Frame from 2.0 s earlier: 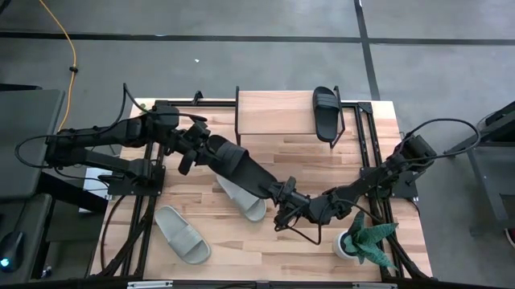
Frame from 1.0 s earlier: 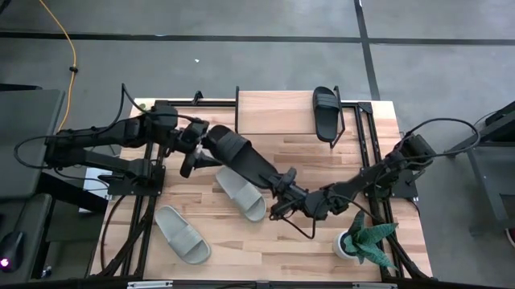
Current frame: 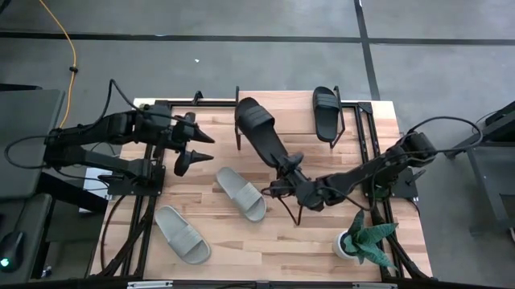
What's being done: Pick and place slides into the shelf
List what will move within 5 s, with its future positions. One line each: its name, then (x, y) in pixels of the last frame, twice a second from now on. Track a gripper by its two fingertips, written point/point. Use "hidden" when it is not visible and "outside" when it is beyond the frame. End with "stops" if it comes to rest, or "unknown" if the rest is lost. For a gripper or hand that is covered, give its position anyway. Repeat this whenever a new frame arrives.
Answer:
black slide sandal: (261, 132) (274, 124) (286, 118) (292, 115) (297, 113) (299, 112) stops
robot's right gripper: (271, 154)/(271, 153) (282, 144)/(282, 142) (292, 136)/(293, 134) (292, 131)/(293, 130) (298, 126)/(299, 124) (304, 128)/(304, 126) (308, 129)/(309, 128) (304, 134)/(305, 132) (303, 134)/(303, 132) (300, 139)/(302, 131) (297, 138)/(299, 129)

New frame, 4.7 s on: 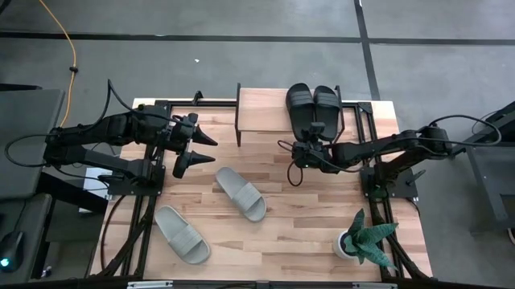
robot's left gripper: (217, 145)/(215, 159) (217, 145)/(215, 159) (216, 146)/(214, 160) (215, 146)/(214, 160) (213, 144)/(213, 158) (216, 147)/(216, 160) (224, 159)/(224, 171) (226, 169)/(226, 179) (227, 173)/(227, 183) (231, 179)/(232, 188) (234, 184)/(235, 193)
robot's right gripper: (300, 139)/(302, 129) (295, 142)/(297, 132) (293, 149)/(296, 139) (283, 163)/(285, 152) (280, 183)/(281, 171) (275, 197)/(275, 185) (274, 199)/(275, 187) stops

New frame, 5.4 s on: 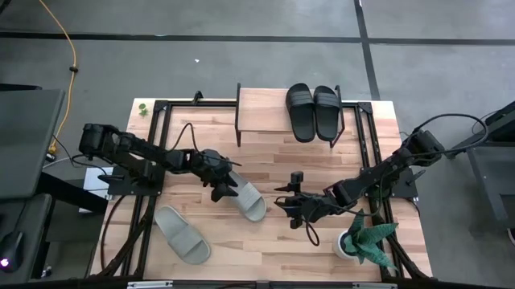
gray slide sandal: (241, 194) (242, 194) (243, 194) (245, 194) (248, 194) (255, 194) (262, 192) (266, 189) (266, 189) (265, 192) (264, 196)
robot's left gripper: (237, 188)/(237, 196) (238, 194)/(238, 202) (239, 197)/(239, 199) (240, 198)/(240, 198) (241, 199)/(241, 199) (249, 200)/(249, 200) (255, 197)/(255, 197) (261, 193)/(261, 193) (260, 197)/(260, 197) stops

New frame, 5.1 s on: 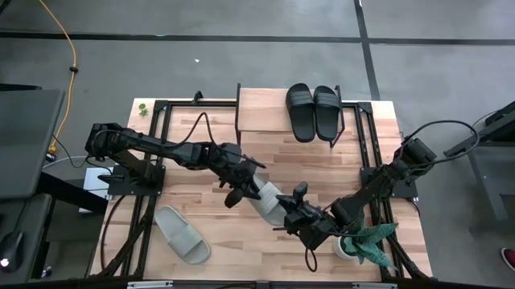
gray slide sandal: (264, 197) (264, 196) (268, 187) (271, 171) (274, 147) (276, 126) (273, 117) (273, 113) (276, 112) stops
robot's left gripper: (261, 195)/(260, 198) (263, 185)/(261, 196) (254, 164)/(254, 178) (238, 169)/(236, 183) (230, 186)/(228, 199) stops
robot's right gripper: (276, 197)/(276, 197) (276, 196)/(276, 196) (281, 189)/(281, 189) (282, 171)/(282, 171) (284, 149)/(284, 149) (286, 127)/(286, 127) (278, 115)/(278, 115) (280, 109)/(280, 109) (285, 110)/(285, 110) stops

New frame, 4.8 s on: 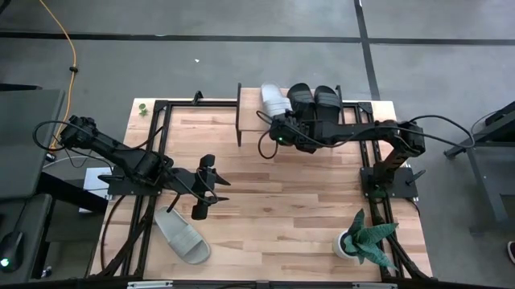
robot's left gripper: (230, 186)/(228, 199) (230, 186)/(228, 199) (230, 186)/(228, 199) (230, 186)/(228, 199) (230, 186)/(228, 199) (229, 185)/(227, 198) (214, 168)/(216, 180) (200, 157)/(202, 169) (195, 161)/(199, 172) (189, 181)/(191, 190) (184, 197)/(185, 205)
robot's right gripper: (287, 111)/(287, 111) (284, 117)/(284, 117) (282, 123)/(284, 115) (278, 124)/(281, 115) (276, 125)/(279, 116) (277, 129)/(279, 120) (273, 150)/(274, 140) (269, 172)/(269, 162) (269, 182)/(269, 172) (269, 183)/(269, 172) (270, 190)/(269, 179)

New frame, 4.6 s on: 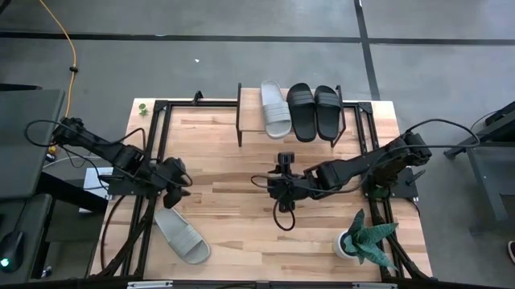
gray slide sandal: (183, 235) (183, 235) (183, 235) (183, 235) (183, 235) (183, 235) (183, 235) (183, 237) (186, 237) (194, 237) (209, 223)
robot's left gripper: (188, 184)/(189, 193) (186, 203)/(186, 211) (180, 217)/(180, 223) (177, 225)/(177, 231) (178, 226)/(179, 233) (182, 233)/(182, 240) (184, 237)/(184, 243) (184, 238)/(184, 241) (186, 239)/(186, 239) (191, 240)/(191, 240) (206, 229)/(206, 229)
robot's right gripper: (269, 184)/(269, 173) (270, 190)/(269, 179) (271, 190)/(271, 179) (270, 190)/(270, 179) (269, 191)/(269, 180) (269, 193)/(269, 182) (269, 193)/(268, 183) (269, 193)/(268, 183) (269, 193)/(268, 182) (264, 194)/(263, 184) (263, 198)/(261, 190)

